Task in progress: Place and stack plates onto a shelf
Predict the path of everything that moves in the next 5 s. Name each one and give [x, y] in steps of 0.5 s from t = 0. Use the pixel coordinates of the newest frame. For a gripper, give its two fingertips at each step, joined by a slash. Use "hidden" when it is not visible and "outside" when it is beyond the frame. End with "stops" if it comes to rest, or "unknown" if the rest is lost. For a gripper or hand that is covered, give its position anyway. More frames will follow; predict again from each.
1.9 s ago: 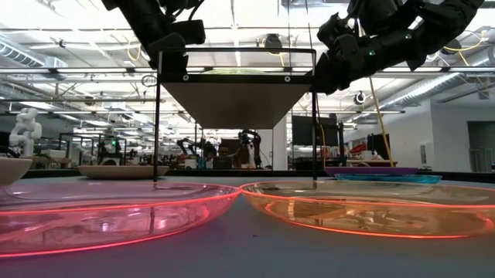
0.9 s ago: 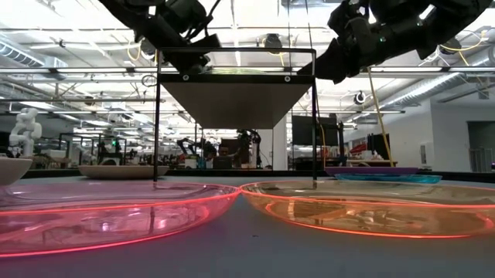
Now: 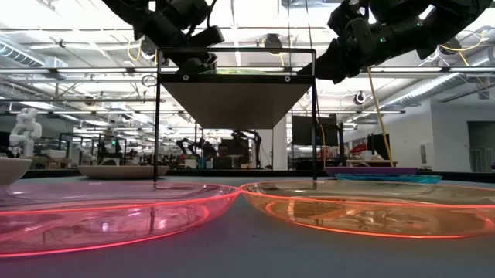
robot's left gripper: [228, 95]/[227, 96] [212, 77]/[212, 78] [178, 96]/[179, 96] [185, 103]/[185, 103] [192, 107]/[193, 107] [187, 109]/[188, 109] [174, 91]/[174, 90] [154, 58]/[153, 56] [142, 58]/[140, 55] [135, 51]/[132, 49] [141, 61]/[139, 59]
robot's right gripper: [296, 75]/[296, 75] [298, 78]/[298, 78] [298, 79]/[298, 79] [297, 78]/[297, 78] [297, 78]/[297, 78] [307, 87]/[307, 87] [333, 79]/[333, 79] [399, 108]/[399, 108] [411, 157]/[400, 153] [422, 191]/[413, 185] [416, 188]/[416, 187]

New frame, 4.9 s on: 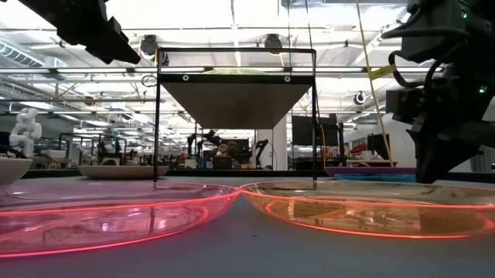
translucent blue plate: [388, 178] [391, 178] [388, 162] [378, 130] [369, 90] [347, 65] [310, 36] [272, 17] [246, 16] [241, 32] [236, 49]
robot's right gripper: [417, 188]/[415, 187] [415, 187]/[415, 187] [401, 155]/[401, 155] [391, 119]/[391, 119] [382, 75]/[382, 75] [362, 49]/[362, 49] [330, 21]/[330, 21] outside [271, 11]/[271, 11] [259, 50]/[259, 50] [259, 51]/[259, 51]

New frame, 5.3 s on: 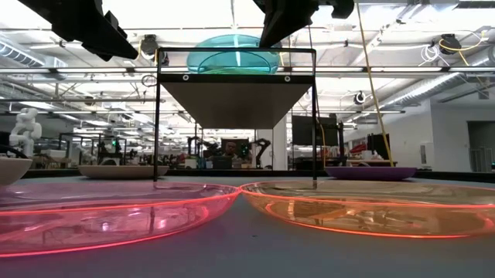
translucent blue plate: [233, 59] [234, 64] [235, 69] [235, 75] [234, 81] stops
beige plate: [5, 171] [5, 171] [5, 171] [5, 171] [5, 171] [5, 171] [5, 171] [5, 171] [9, 168] [19, 101] [29, 35]
robot's left gripper: [137, 56]/[134, 53] [137, 56]/[134, 53] [137, 56]/[134, 53] [137, 56]/[134, 53] [127, 51]/[124, 47] [36, 75]/[28, 70] [33, 155]/outside [12, 173]/outside outside outside [11, 74]/[10, 74]
robot's right gripper: [260, 52]/[260, 52] [260, 52]/[260, 52] [263, 67]/[263, 67] [264, 68]/[259, 66] [286, 8]/[278, 12] outside [349, 9]/[334, 15] [350, 10]/[334, 15] [349, 9]/[334, 15] outside/[325, 3] outside

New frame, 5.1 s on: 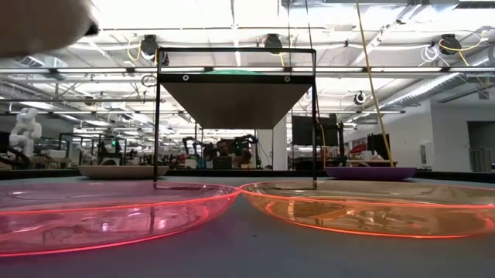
beige plate: [31, 22] [133, 16] [220, 18] [244, 42] [241, 47] [242, 70] [239, 77] [238, 79] [238, 79] hidden hidden
robot's left gripper: [32, 54]/[31, 53] [160, 7]/[160, 6] [198, 20]/[199, 20] [217, 43]/[217, 43] [212, 47]/[213, 47] [211, 71]/[212, 71] [210, 80]/[211, 79] stops
robot's right gripper: outside outside outside/[316, 3] [327, 6]/[313, 8] [330, 9]/[315, 11] stops

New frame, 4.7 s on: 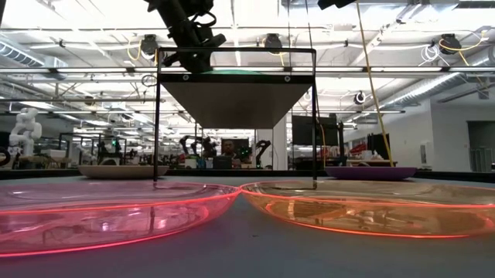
translucent orange plate: [377, 208] [377, 208] [377, 208] [377, 208] [377, 208] [377, 208] [377, 208] [373, 207] [380, 207] [383, 205] [368, 106]
robot's left gripper: [206, 82]/[210, 80] [211, 79]/[215, 79] [199, 64]/[201, 63] [169, 62]/[170, 59] [169, 62]/[169, 59] [161, 57]/[161, 52] [160, 52]/[159, 48] stops
robot's right gripper: [332, 8]/[317, 12] [334, 12]/[320, 16] [342, 21]/[328, 25] [362, 4]/[346, 15] outside/[429, 8] outside outside outside outside outside [489, 118]/[489, 118]

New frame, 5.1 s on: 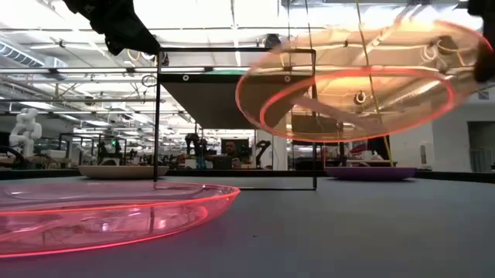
translucent orange plate: [364, 82] [334, 15] [305, 2] [286, 5] [272, 12] [257, 20] [245, 34] [242, 57] [240, 66] [238, 72] [236, 78]
robot's left gripper: [160, 53]/[159, 48] [160, 53]/[159, 48] [156, 68]/[155, 64] [155, 83]/[154, 79] [154, 77]/[153, 73] stops
robot's right gripper: [471, 86]/[471, 86] outside outside outside outside [298, 11]/[298, 11] [283, 32]/[283, 32] [276, 61]/[276, 61] [275, 64]/[275, 64] [277, 65]/[274, 63] [279, 64]/[270, 60]

